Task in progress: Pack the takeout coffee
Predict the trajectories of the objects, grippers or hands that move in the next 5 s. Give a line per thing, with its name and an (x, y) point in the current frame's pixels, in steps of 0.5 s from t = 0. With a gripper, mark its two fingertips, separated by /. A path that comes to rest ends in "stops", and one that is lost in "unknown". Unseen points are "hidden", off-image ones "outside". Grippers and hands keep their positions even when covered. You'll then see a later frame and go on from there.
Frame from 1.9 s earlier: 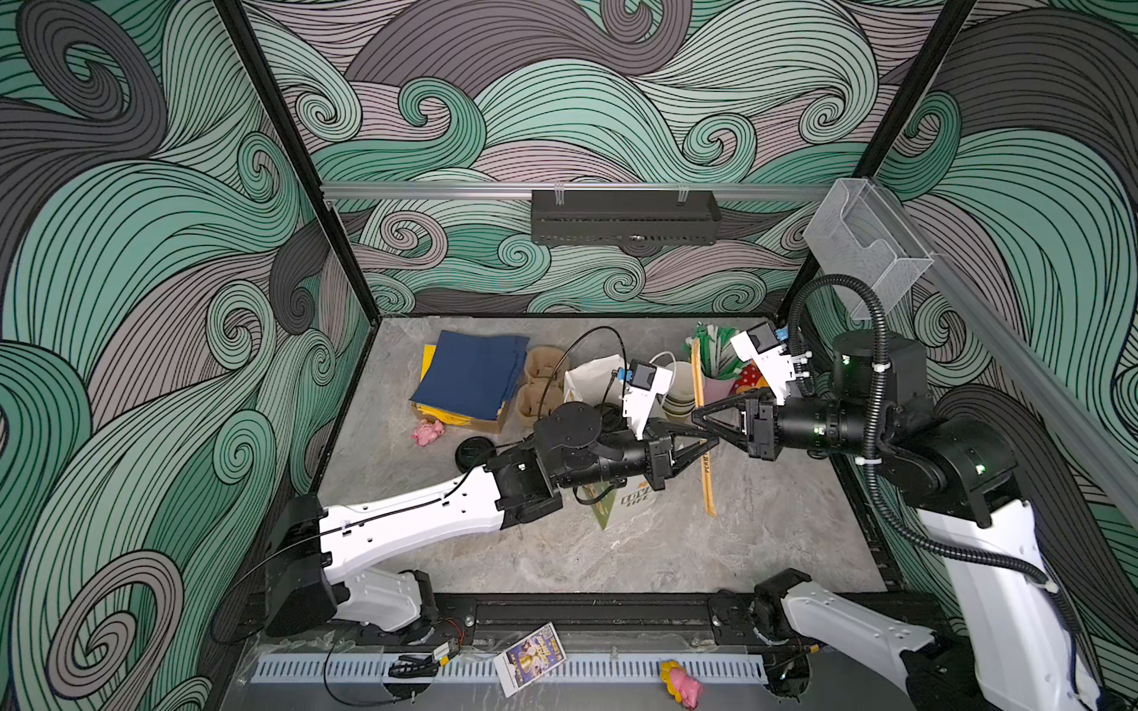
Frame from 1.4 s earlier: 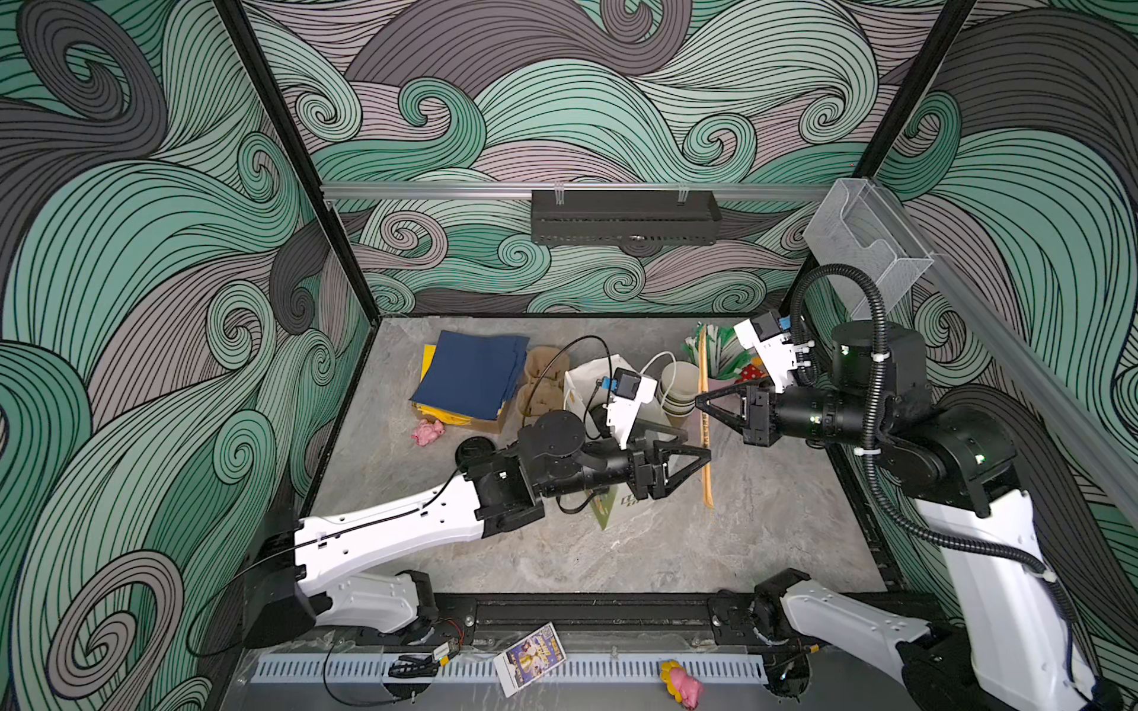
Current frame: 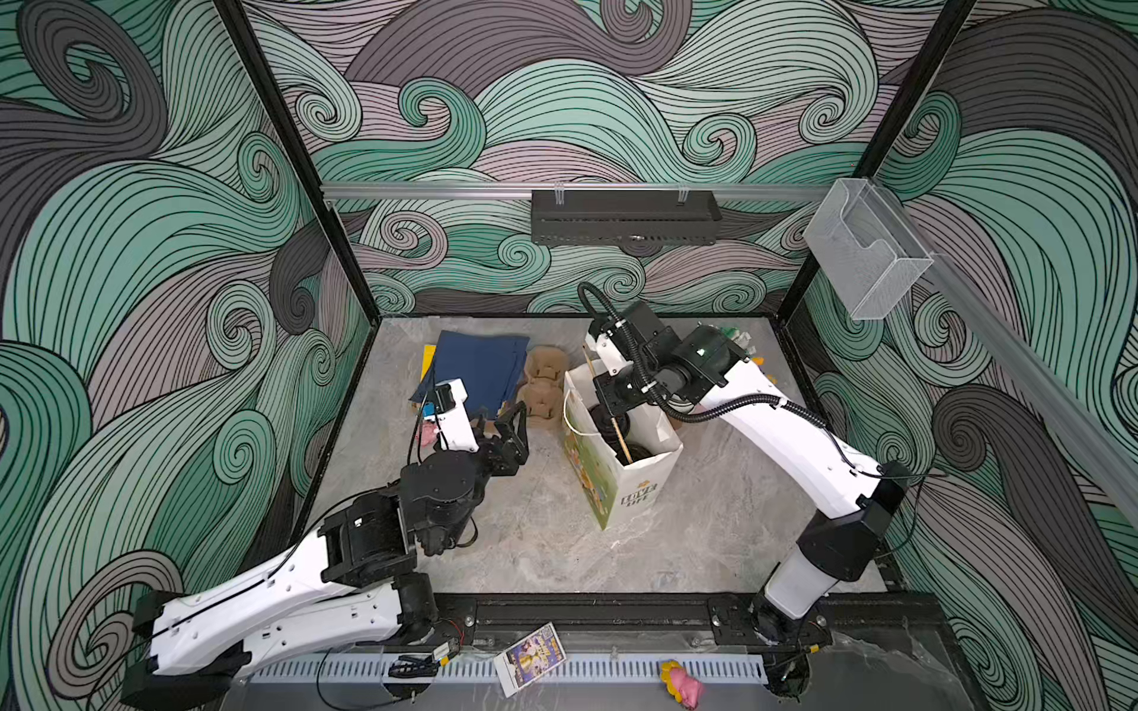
robot's left gripper: (488, 409)/(525, 405) (489, 410)/(526, 406) (491, 411)/(528, 407) (492, 412)/(530, 408) (464, 418)/(497, 404) (446, 420)/(479, 403) (443, 420)/(467, 401) (451, 418)/(471, 395) (455, 419)/(472, 397) (462, 420)/(472, 405) (466, 408)/(468, 405)
robot's right gripper: (601, 397)/(602, 397) (600, 416)/(601, 416) (595, 417)/(610, 412) (630, 389)/(646, 383) (734, 423)/(756, 422) (741, 420)/(766, 426) (726, 419)/(751, 424) (720, 425)/(745, 430) (710, 425)/(734, 429) stops

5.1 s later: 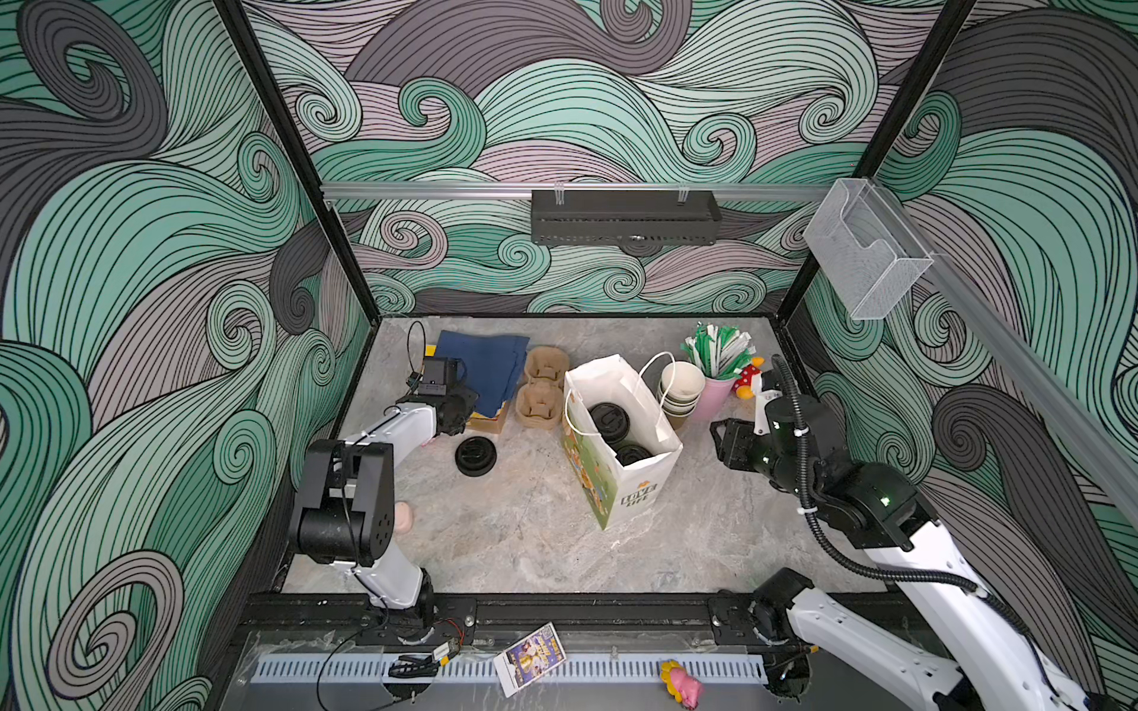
navy blue napkin: (471, 373) (476, 371) (478, 371) (473, 377) (446, 421) (448, 441) (473, 435) (531, 443) (567, 450) stops
robot's left gripper: (466, 406)/(467, 405) (465, 391)/(466, 390) (459, 358)/(459, 358) (442, 360)/(443, 359) (445, 406)/(446, 406) (451, 423)/(452, 422) (413, 402)/(442, 390) (433, 374)/(467, 382) (487, 390)/(505, 421) (543, 414)/(545, 463) (555, 422)/(554, 470)
robot's right gripper: (711, 426)/(736, 430) (718, 421)/(744, 425) (677, 391)/(701, 382) (546, 416)/(567, 377) (501, 445)/(514, 395) (489, 440)/(492, 423) (504, 418)/(504, 417) (550, 416)/(550, 415) (579, 414)/(579, 413) (558, 415)/(558, 414) (542, 414)/(542, 414)

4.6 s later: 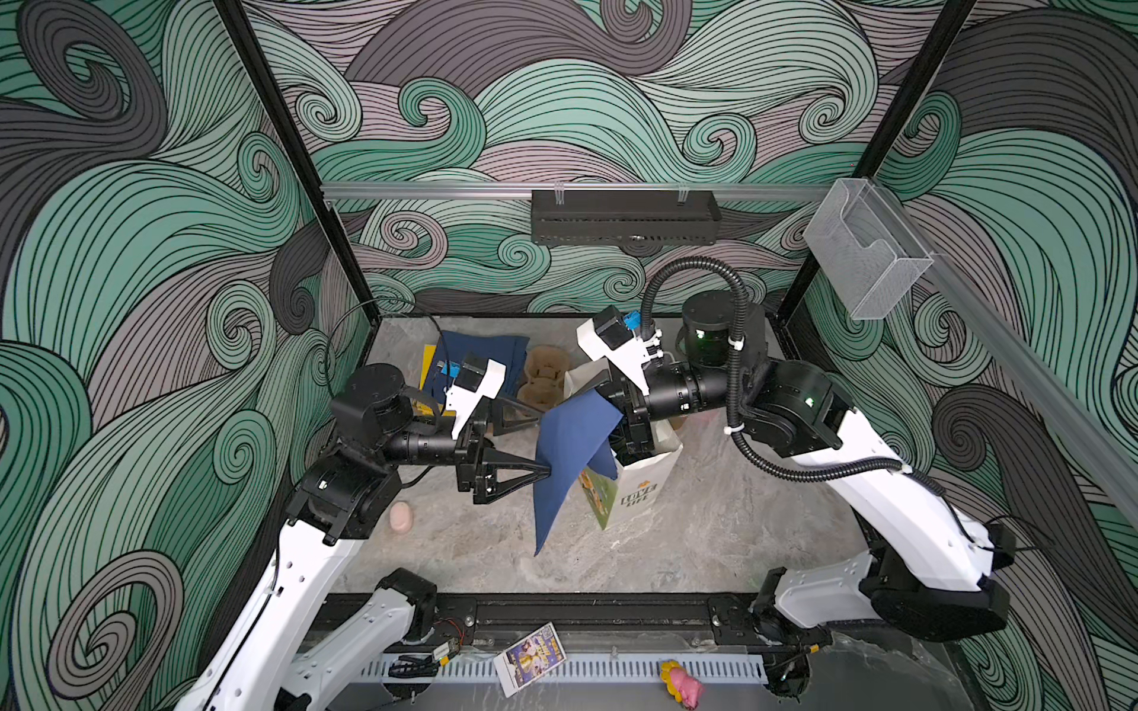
navy blue napkin: (573, 455) (564, 451) (557, 434) (593, 405) (617, 387) (616, 384) (608, 397) (611, 406) (635, 404) (630, 395) (620, 412)
robot's left gripper: (548, 419)/(548, 468) (557, 424)/(555, 467) (555, 432)/(556, 434) (589, 390)/(590, 391) (614, 381)/(615, 381) (622, 375)/(623, 374) (626, 389)/(627, 389) (626, 395)/(631, 393) (560, 367)/(592, 363) (517, 388)/(557, 381) (492, 398)/(529, 385)
robot's right gripper: (555, 416)/(555, 416) (540, 414)/(540, 414) (545, 415)/(547, 397) (660, 459)/(678, 405) (626, 437)/(660, 383) (608, 434)/(644, 382) (598, 430)/(623, 389) (616, 409)/(620, 402) (627, 419)/(629, 416) (645, 385)/(647, 383) (627, 415)/(629, 413)

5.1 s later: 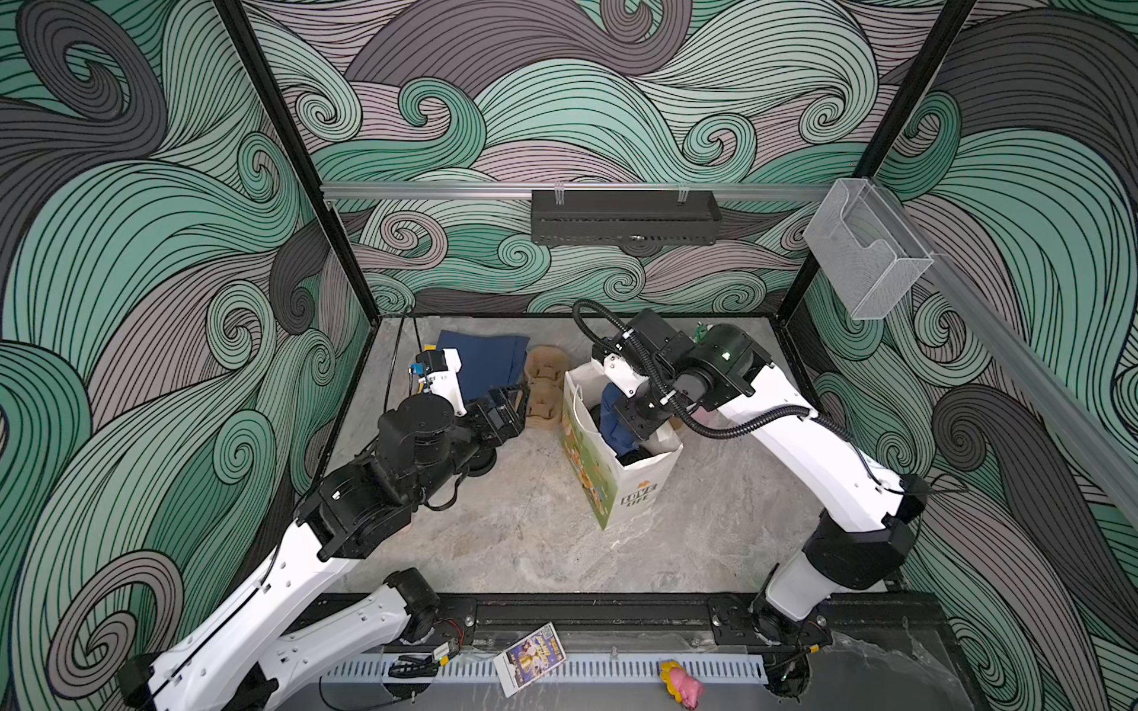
robot's left gripper: (489, 399)/(527, 387) (481, 402)/(518, 388) (475, 398)/(512, 382) (447, 410)/(478, 390) (478, 405)/(500, 396) (497, 388)/(523, 391) (498, 377)/(520, 381) stops
robot's right gripper: (624, 420)/(626, 418) (612, 432)/(623, 424) (625, 421)/(638, 412) (631, 410)/(645, 401) (668, 406)/(684, 396) stops

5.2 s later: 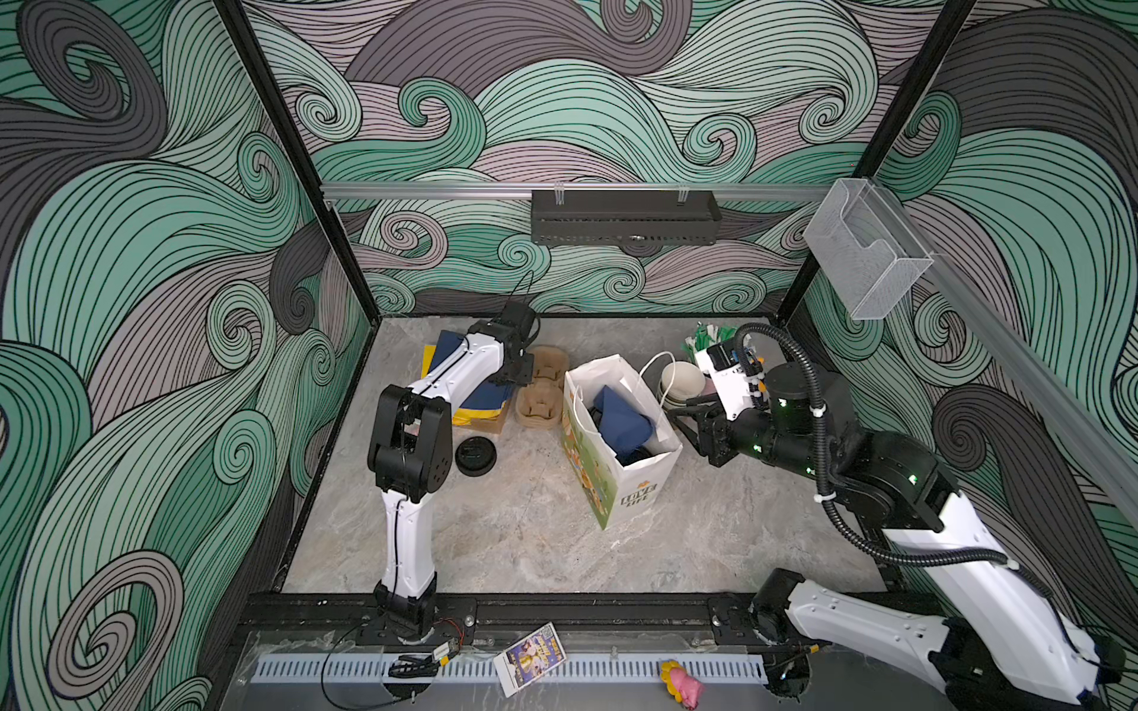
yellow napkin: (461, 380) (461, 380) (461, 380) (461, 380) (461, 380) (461, 380) (461, 379) (463, 377) (467, 375) (475, 373) (482, 372)
robot's left gripper: (502, 377)/(520, 379) (506, 355)/(527, 356) (509, 348)/(524, 349) (509, 348)/(519, 348) (501, 327)/(520, 328) (501, 337)/(518, 337) (504, 337)/(506, 337) (484, 321)/(485, 321) (477, 317)/(478, 317) (507, 326)/(511, 325) (500, 327)/(516, 323)

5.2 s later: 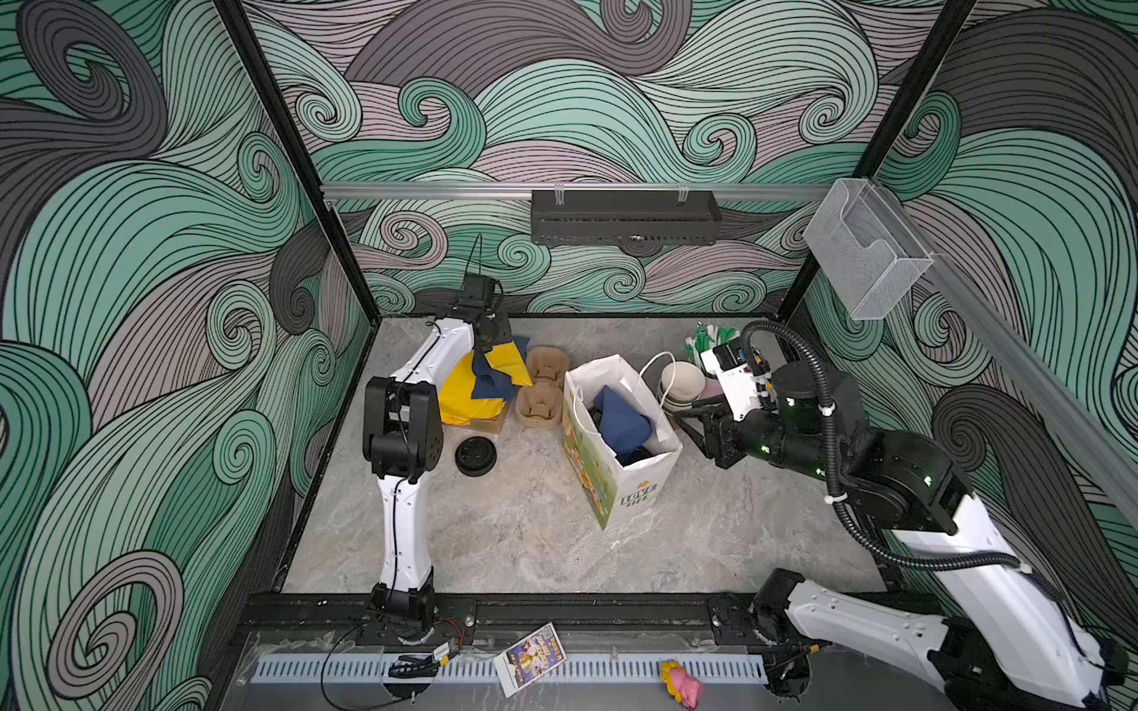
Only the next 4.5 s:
robot's left gripper: (488, 336)/(506, 332) (430, 366)/(459, 349) (460, 417)/(478, 393) (474, 408)/(482, 379) (471, 409)/(474, 377) (484, 414)/(486, 382) (486, 398)/(486, 384) (468, 388)/(468, 387) (412, 367)/(413, 366) (472, 350)/(472, 350)
robot's right gripper: (674, 416)/(691, 407) (674, 416)/(691, 407) (676, 420)/(693, 410) (677, 421)/(694, 411) (678, 422)/(695, 412) (678, 422)/(694, 412) (683, 424)/(700, 414) (684, 425)/(700, 415) (680, 424)/(697, 414) (602, 431)/(618, 404)

